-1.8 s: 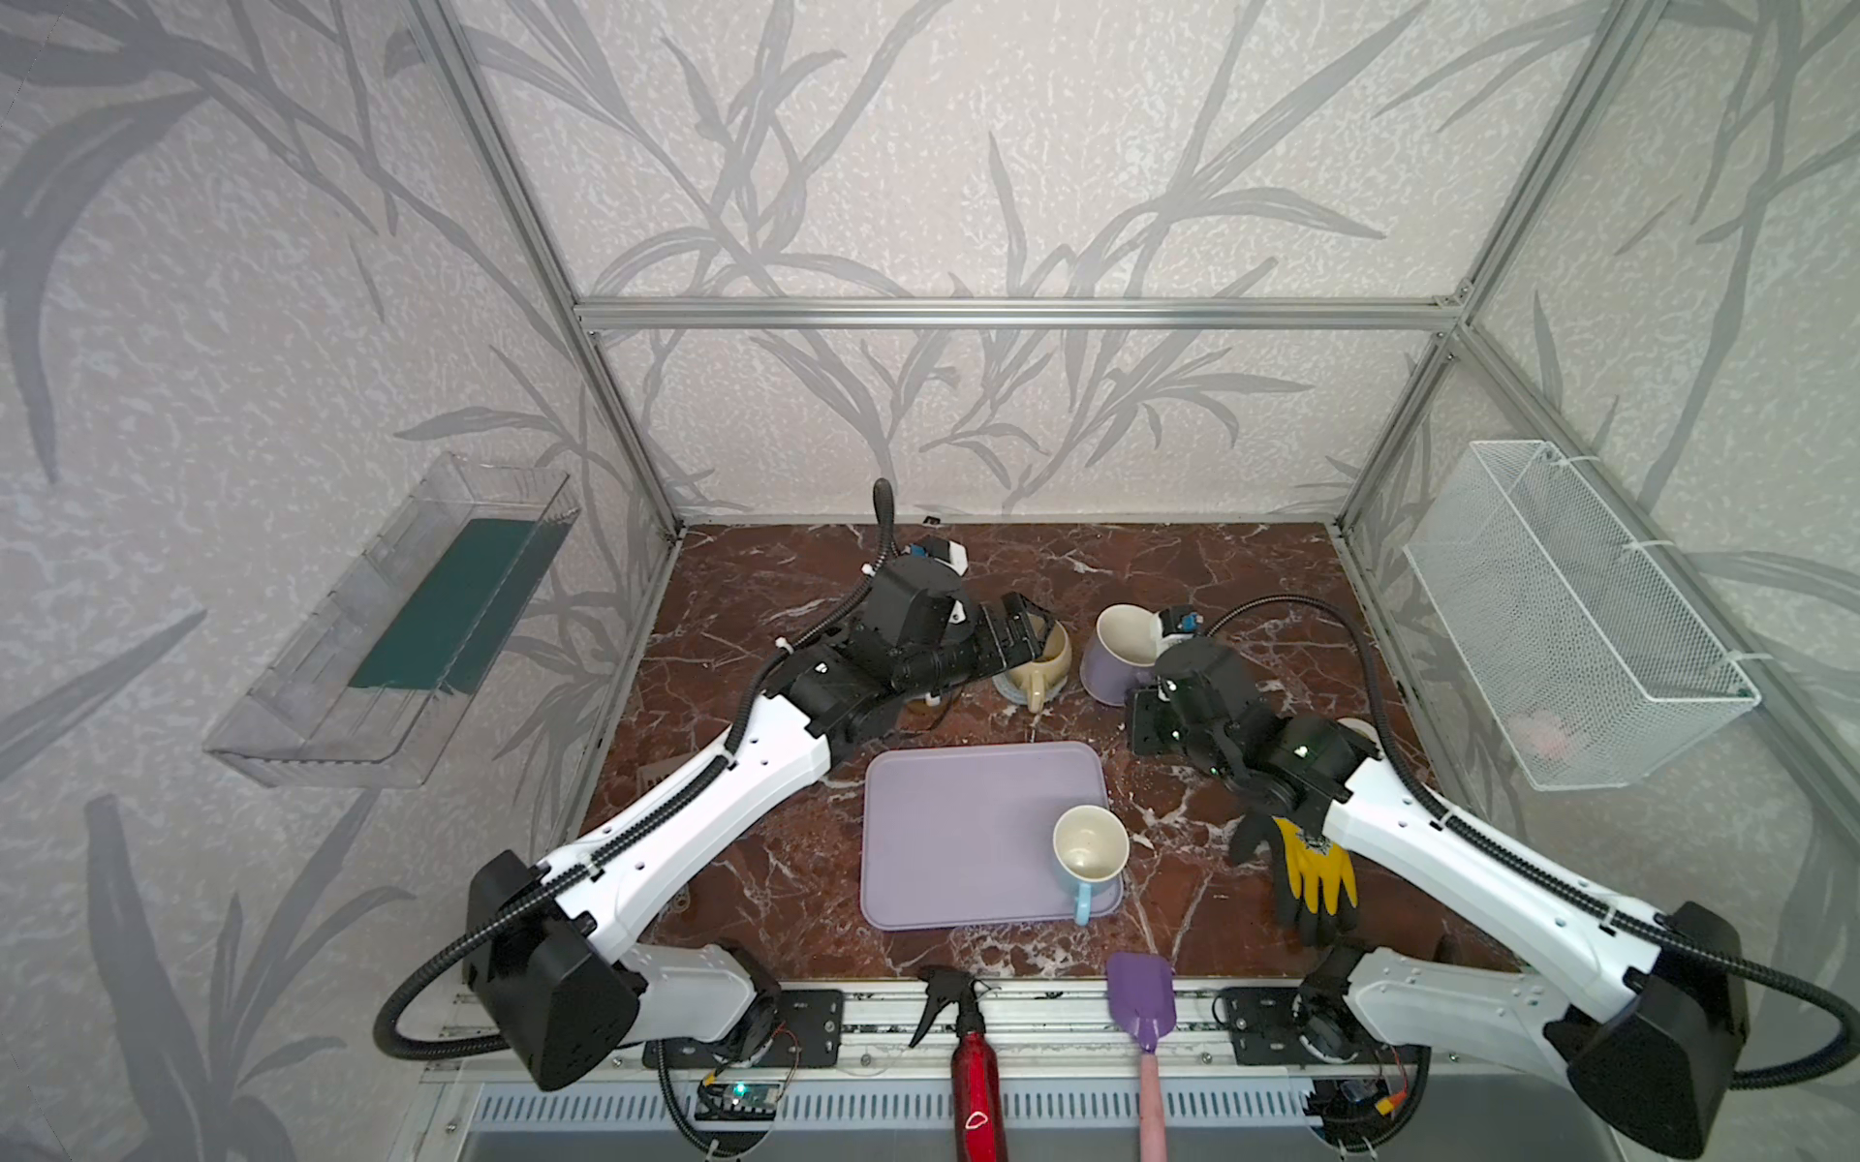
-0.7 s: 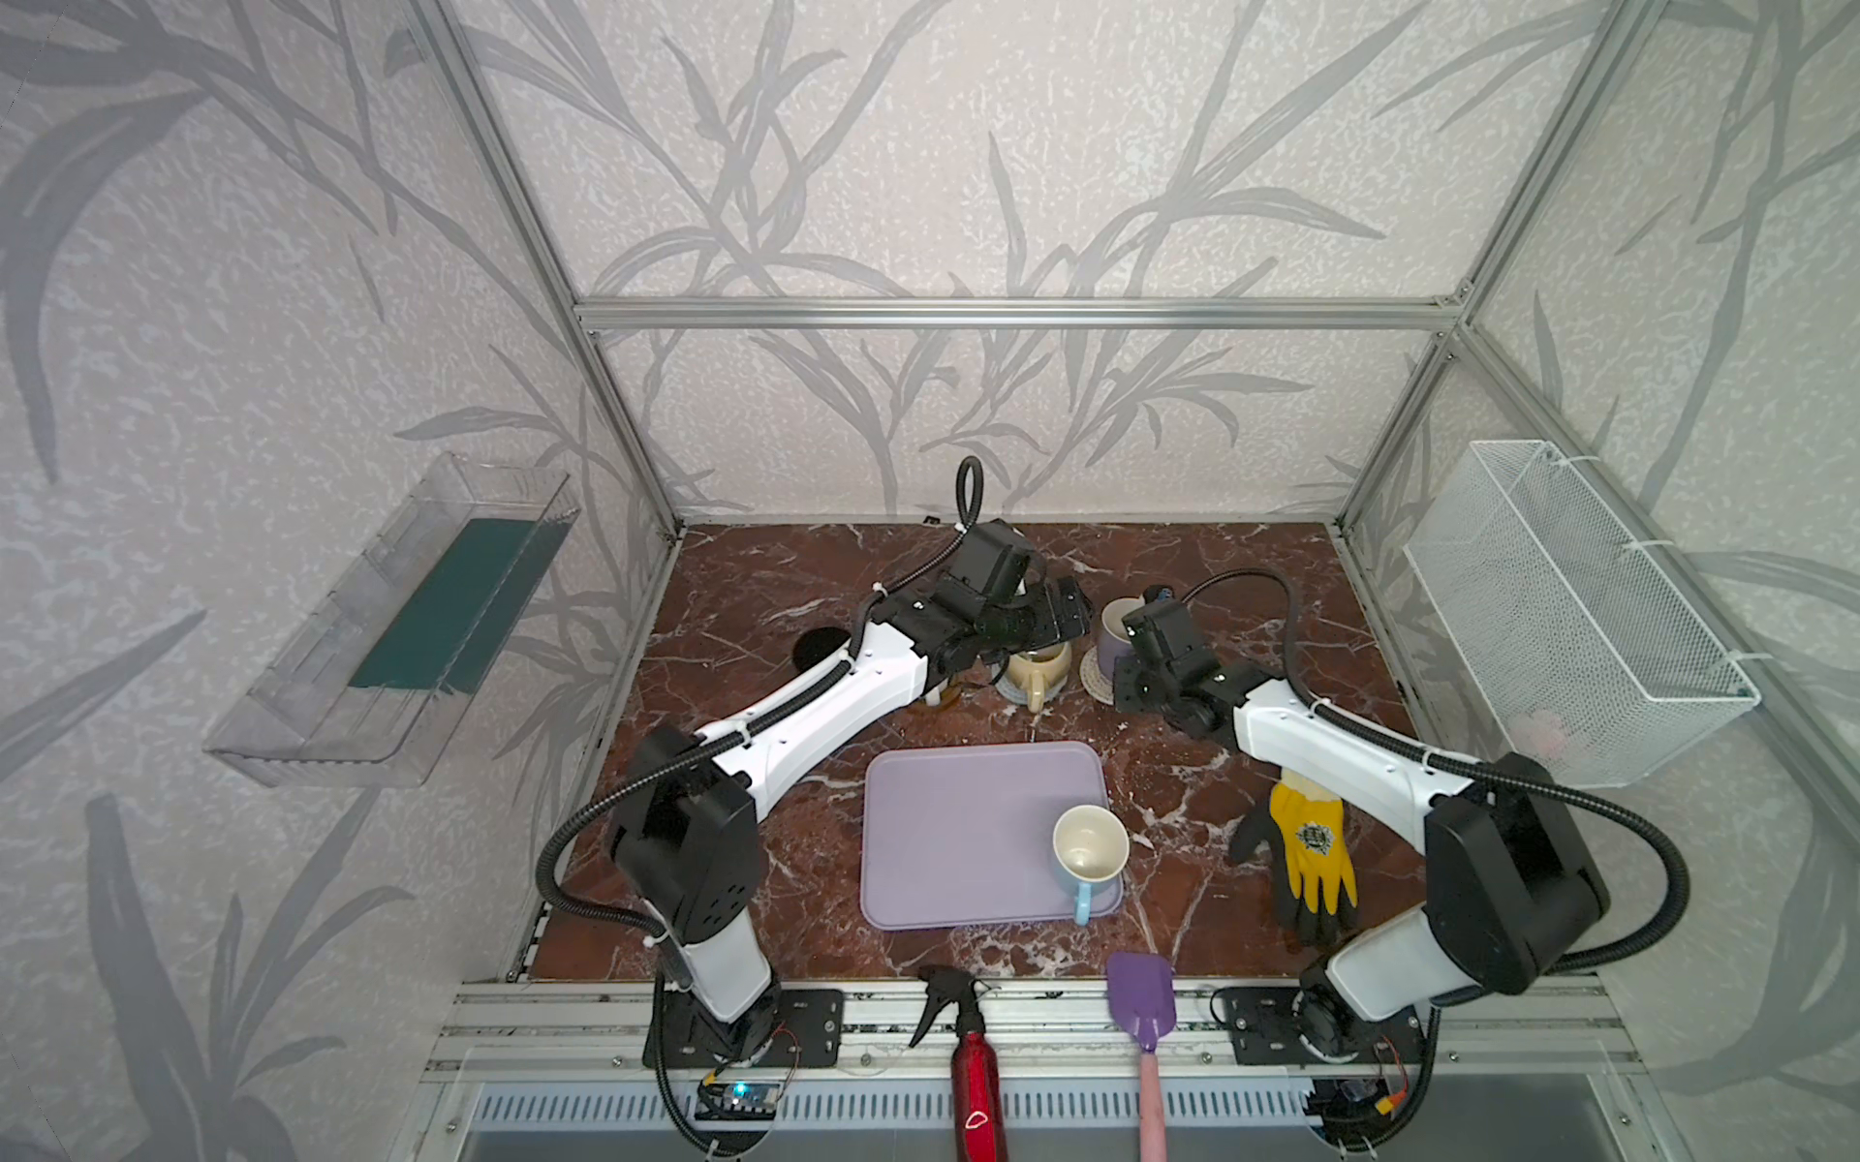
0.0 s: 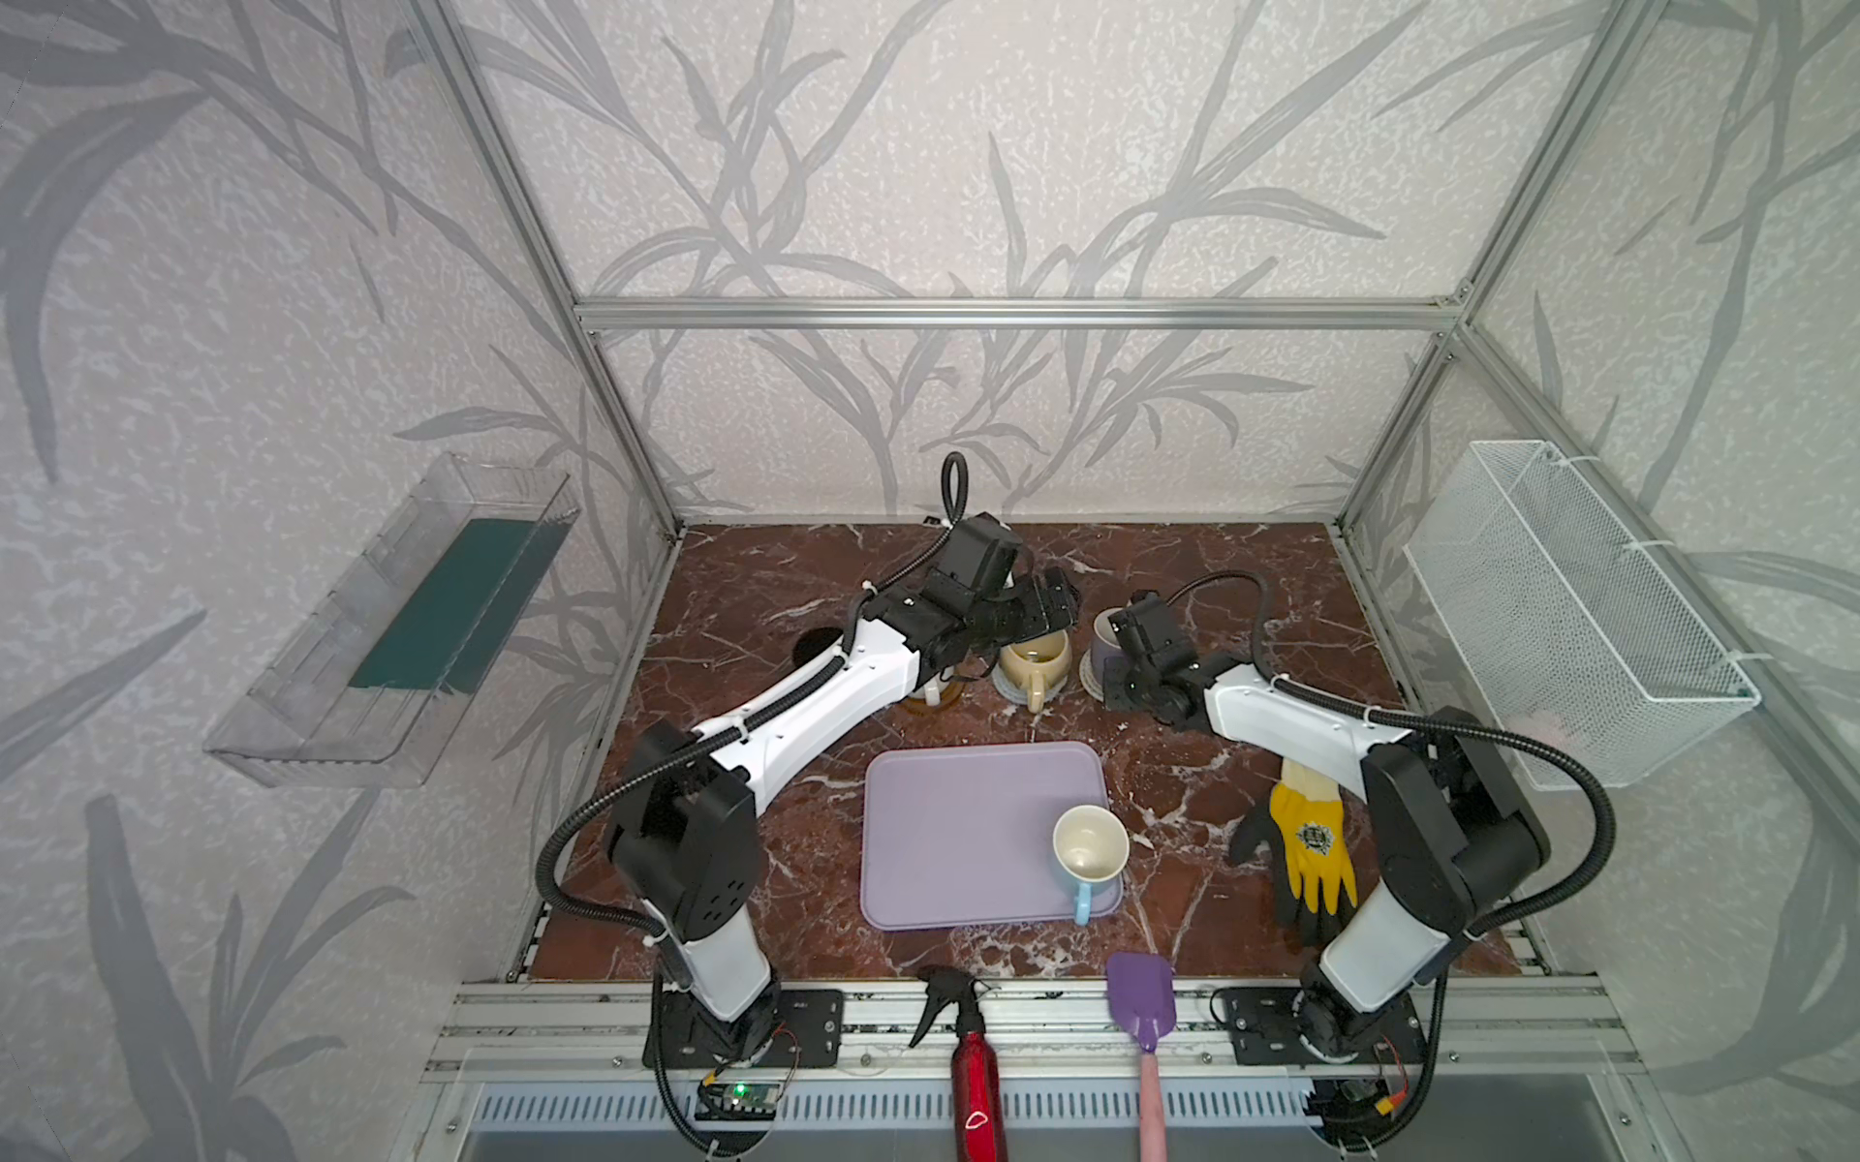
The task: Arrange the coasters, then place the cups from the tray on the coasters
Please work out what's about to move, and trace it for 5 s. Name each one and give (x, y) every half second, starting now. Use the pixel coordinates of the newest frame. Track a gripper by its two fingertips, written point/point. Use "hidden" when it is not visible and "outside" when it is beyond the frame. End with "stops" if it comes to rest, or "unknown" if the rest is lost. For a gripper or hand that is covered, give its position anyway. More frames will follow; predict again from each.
robot's left gripper: (1017, 621)/(1080, 598) (1017, 624)/(1079, 601) (1017, 628)/(1079, 604) (1007, 621)/(1071, 595) (979, 675)/(1045, 656) (960, 737)/(1024, 716) (959, 766)/(1021, 740) (953, 783)/(1013, 754) (964, 786)/(1023, 757) (968, 799)/(1024, 769) (971, 812)/(1025, 780)
robot's right gripper: (1123, 679)/(1134, 679) (1123, 689)/(1134, 689) (1113, 702)/(1146, 702) (1105, 684)/(1176, 681) (1131, 686)/(1204, 676) (1104, 826)/(1173, 796) (1075, 909)/(1144, 870) (1077, 911)/(1132, 887) (1087, 903)/(1127, 886) (1089, 901)/(1116, 888) (1090, 900)/(1106, 892)

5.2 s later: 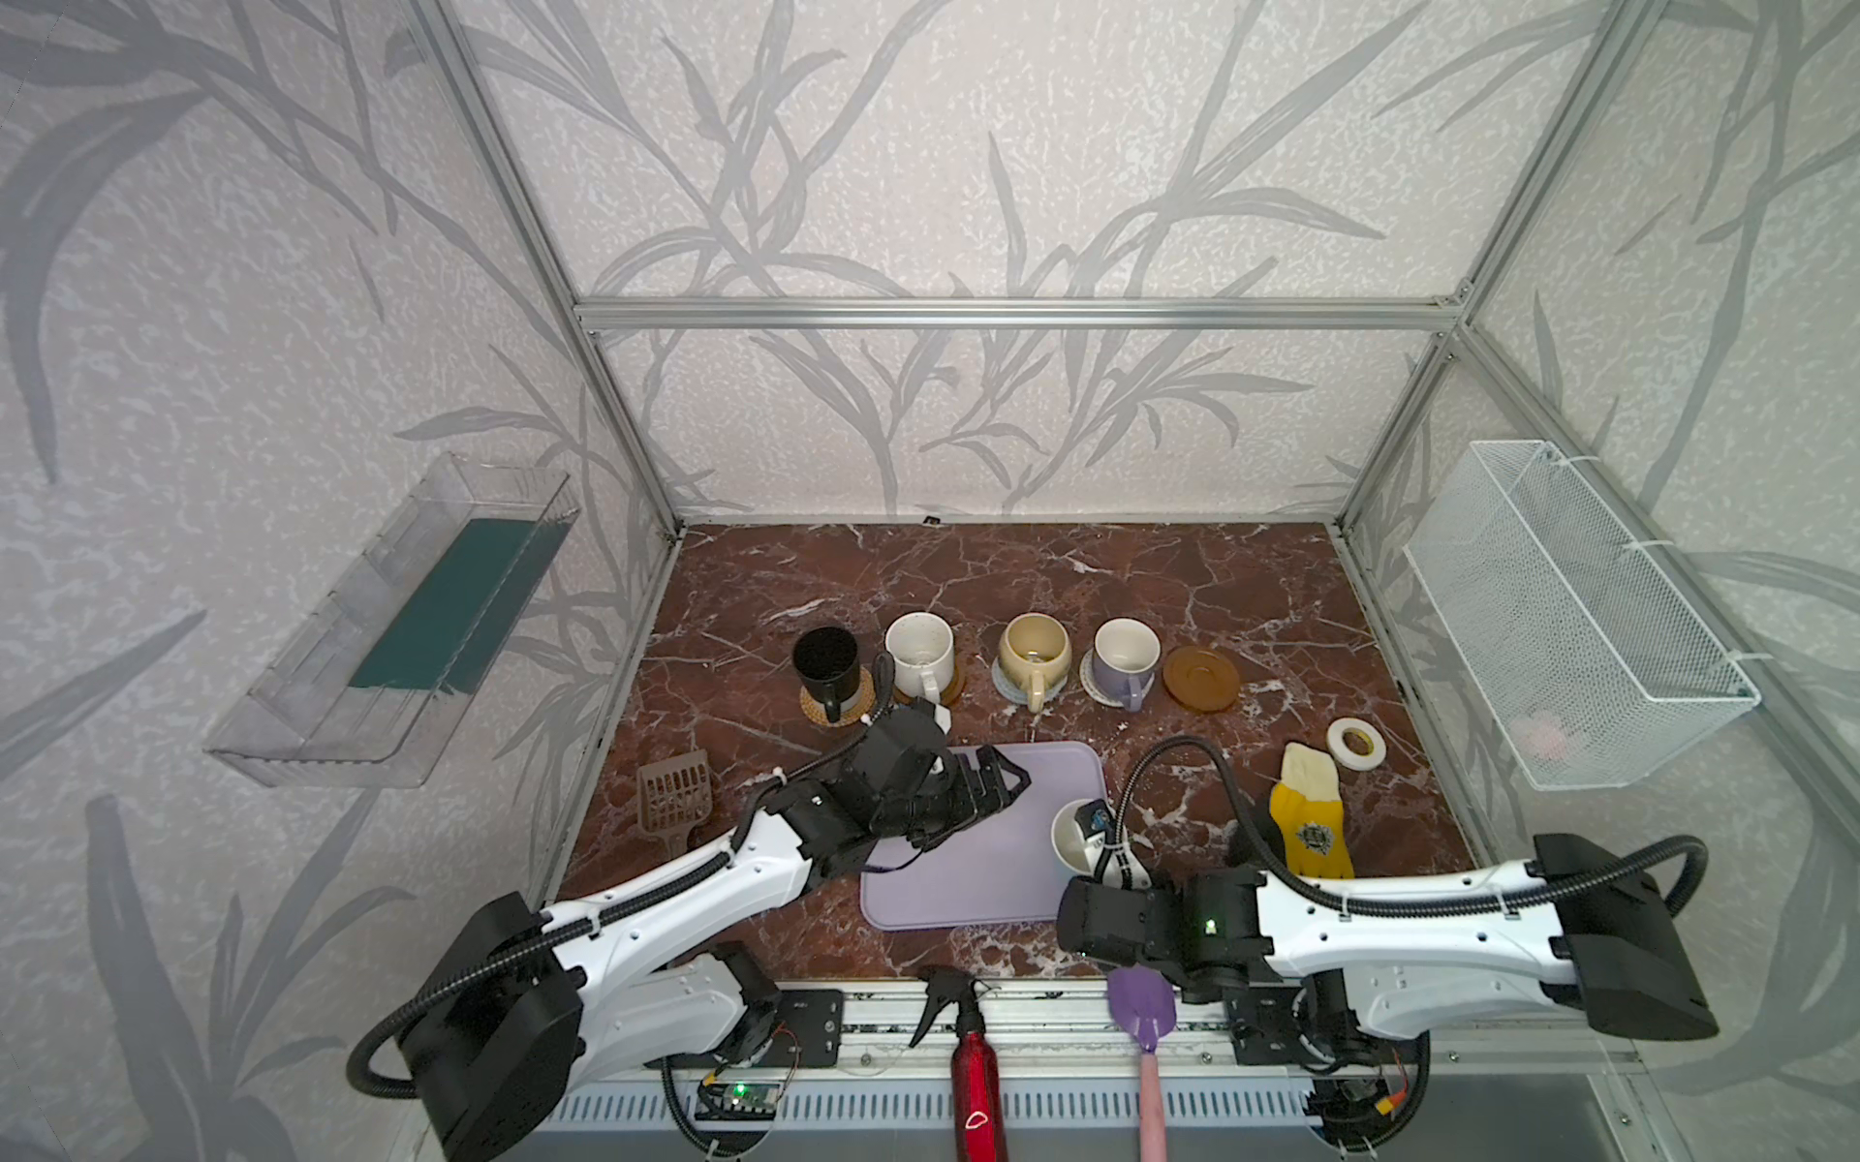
light blue mug: (1087, 845) (1080, 835) (1072, 825) (1067, 805) (1086, 764) (1125, 723) (1191, 676) (1233, 658) (1224, 651) stops
robot's left gripper: (974, 814)/(1029, 782) (985, 810)/(1038, 779) (988, 805)/(1039, 773) (981, 777)/(1032, 748) (989, 743)/(1043, 720) (1015, 717)/(1073, 698) (1052, 672)/(1116, 658) (1065, 646)/(1137, 638) (1074, 631)/(1145, 625) (1090, 625)/(1159, 619) (1094, 633)/(1161, 625)
robot's right gripper: (1093, 898)/(1106, 892) (1095, 897)/(1106, 891) (1088, 883)/(1099, 877) (1080, 856)/(1091, 850) (1096, 813)/(1107, 808) (1134, 770)/(1145, 766) (1199, 714)/(1211, 713) (1234, 696)/(1246, 697) (1224, 687)/(1235, 687) (1220, 672)/(1231, 672) (1212, 677)/(1223, 678)

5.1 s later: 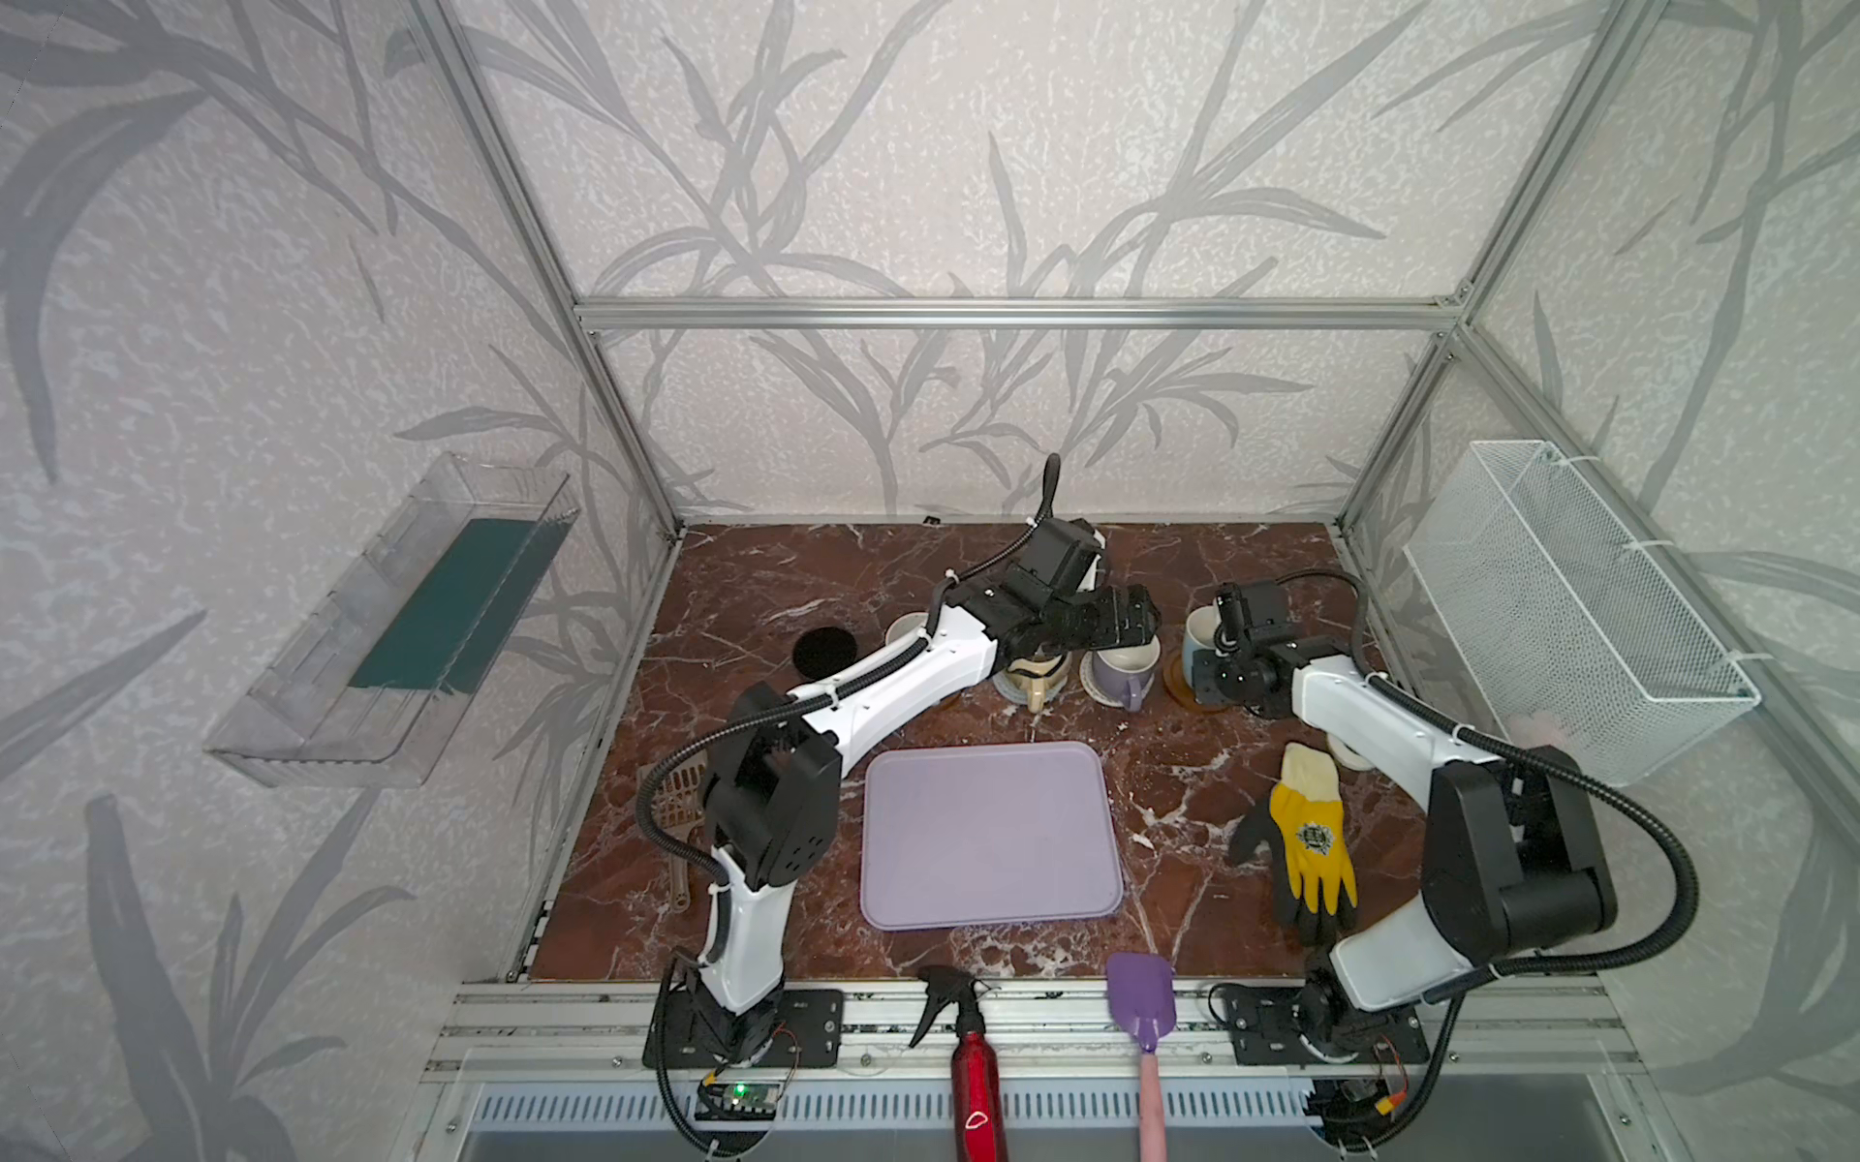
robot's left gripper: (1096, 631)/(1163, 622) (1098, 630)/(1164, 622) (1096, 630)/(1162, 620) (1098, 632)/(1162, 622) (1057, 641)/(1120, 627) (916, 667)/(981, 648) (804, 679)/(880, 675) (757, 686)/(834, 682) (729, 699)/(804, 687) stops
robot's right gripper: (1212, 679)/(1222, 679) (1212, 680)/(1223, 681) (1213, 684)/(1223, 684) (1206, 686)/(1231, 688) (1196, 674)/(1269, 684) (1210, 687)/(1285, 697) (1219, 712)/(1295, 721) (1219, 712)/(1296, 712) (1210, 702)/(1285, 697) (1200, 686)/(1274, 679) (1195, 686)/(1266, 679)

